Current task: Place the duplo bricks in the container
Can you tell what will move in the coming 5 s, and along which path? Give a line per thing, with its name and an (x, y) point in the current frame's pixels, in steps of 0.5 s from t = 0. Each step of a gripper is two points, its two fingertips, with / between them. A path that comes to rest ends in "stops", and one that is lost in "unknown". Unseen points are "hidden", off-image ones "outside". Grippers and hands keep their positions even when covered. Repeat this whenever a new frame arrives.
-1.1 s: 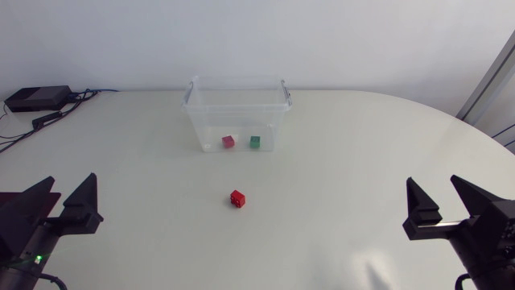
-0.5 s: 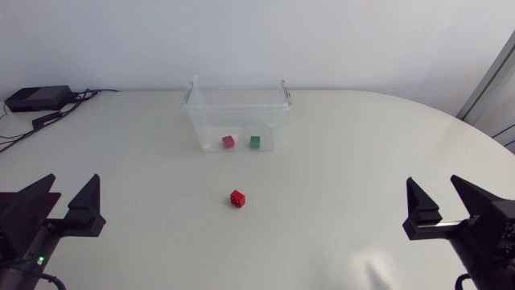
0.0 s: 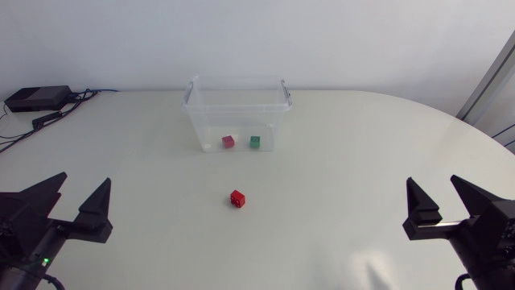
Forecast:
red duplo brick: (237, 199) (237, 199) (237, 199) (237, 199) (237, 199) (237, 199) (237, 199) (237, 199) (236, 195) (234, 187) (232, 178)
robot's left gripper: (69, 176)/(116, 184) (84, 154)/(126, 165) (130, 171)/(163, 187) (175, 184)/(202, 204) (219, 188)/(241, 212) (220, 187)/(244, 206) (224, 190)/(248, 207) (226, 192)/(248, 208) (230, 197)/(241, 205) (231, 198)/(240, 204) (227, 184)/(236, 190)

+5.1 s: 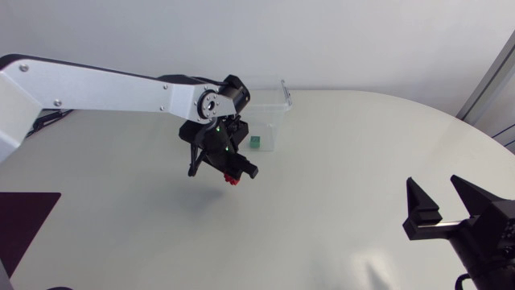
red duplo brick: (232, 176) hidden hidden hidden hidden (243, 133) (247, 132) (252, 131) stops
robot's left gripper: (228, 177)/(237, 182) (224, 126)/(235, 130) (219, 62)/(231, 65) (219, 84)/(230, 87) (223, 76)/(233, 79) (221, 83)/(245, 90) (205, 67)/(236, 74) (156, 36)/(194, 42) (104, 41)/(149, 45) (66, 86)/(115, 90) (44, 125)/(95, 129)

